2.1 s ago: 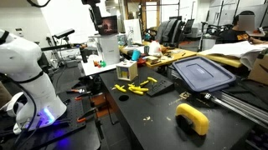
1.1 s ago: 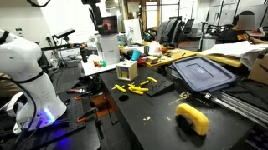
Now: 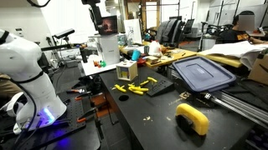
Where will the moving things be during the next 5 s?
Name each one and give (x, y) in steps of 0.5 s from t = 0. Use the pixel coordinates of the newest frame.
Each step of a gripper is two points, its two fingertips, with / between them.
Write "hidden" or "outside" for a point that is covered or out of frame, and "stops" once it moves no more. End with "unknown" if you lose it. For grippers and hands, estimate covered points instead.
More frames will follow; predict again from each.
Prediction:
gripper: (102, 33)/(99, 30) (102, 40)/(99, 37) (101, 51)/(99, 46) (105, 60)/(106, 55) (110, 64)/(111, 58) (124, 68)/(124, 63) (139, 72)/(138, 67) (142, 79)/(141, 74) (143, 83)/(142, 78) (144, 86)/(143, 80) (145, 85)/(143, 79)

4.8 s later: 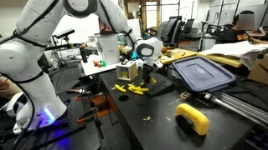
gripper: (145, 86)/(143, 80) (143, 84)/(141, 77) (143, 84)/(140, 77) (145, 84)/(142, 78) (145, 82)/(143, 79) (146, 82)/(145, 81) (147, 80)/(147, 80) (146, 81)/(144, 78) (146, 80)/(143, 76) (149, 82)/(145, 77) (152, 84)/(149, 81)

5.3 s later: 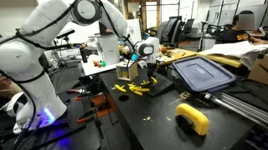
small yellow T-handle hex key: (145, 83) (145, 83) (145, 83) (145, 83) (145, 83) (145, 83) (145, 82) (145, 81) (145, 79) (144, 65) (141, 49)
gripper: (152, 84)/(150, 82) (150, 82)/(149, 80) (144, 80)/(141, 76) (141, 80)/(138, 75) (143, 82)/(142, 77) (146, 85)/(145, 81) (147, 85)/(147, 83) (147, 84)/(147, 83) (150, 79)/(149, 78) (153, 65)/(153, 65) (148, 48)/(148, 48)

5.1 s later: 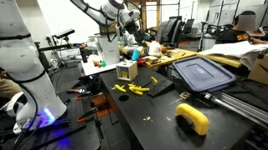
small yellow T-handle hex key: (140, 47) (130, 49) (127, 54) (126, 57) (125, 58) (126, 59) (125, 62) stops
gripper: (146, 47)/(146, 47) (135, 45)/(134, 46) (131, 50)/(130, 51) (128, 56)/(127, 58) (129, 55)/(128, 56) (129, 56)/(128, 57) (127, 59)/(126, 60) (126, 59)/(126, 60) (125, 57)/(122, 60) (126, 55)/(121, 60) (126, 53)/(119, 55)

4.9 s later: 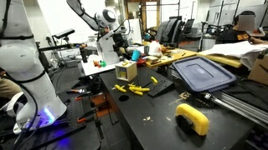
gripper: (127, 54)/(120, 56) (123, 54)/(114, 54) (120, 54)/(111, 54) (120, 56)/(111, 56) (124, 56)/(115, 57) (129, 57)/(120, 57) (129, 57)/(121, 56) (129, 57)/(121, 56) (129, 57)/(121, 56) (129, 57)/(121, 57) (130, 59)/(122, 59)

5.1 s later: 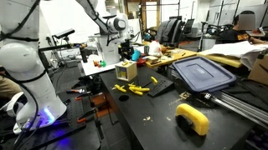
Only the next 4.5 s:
small yellow T-handle hex key: (125, 64) (125, 64) (125, 64) (125, 64) (125, 64) (125, 64) (124, 64) (124, 63) (124, 61) (123, 57)
gripper: (131, 59)/(123, 59) (132, 64)/(125, 62) (132, 63)/(124, 61) (130, 62)/(123, 59) (127, 64)/(120, 61) (126, 65)/(120, 62) (124, 65)/(122, 64) (124, 65)/(122, 64) (123, 64)/(122, 63) (122, 58)/(121, 57)

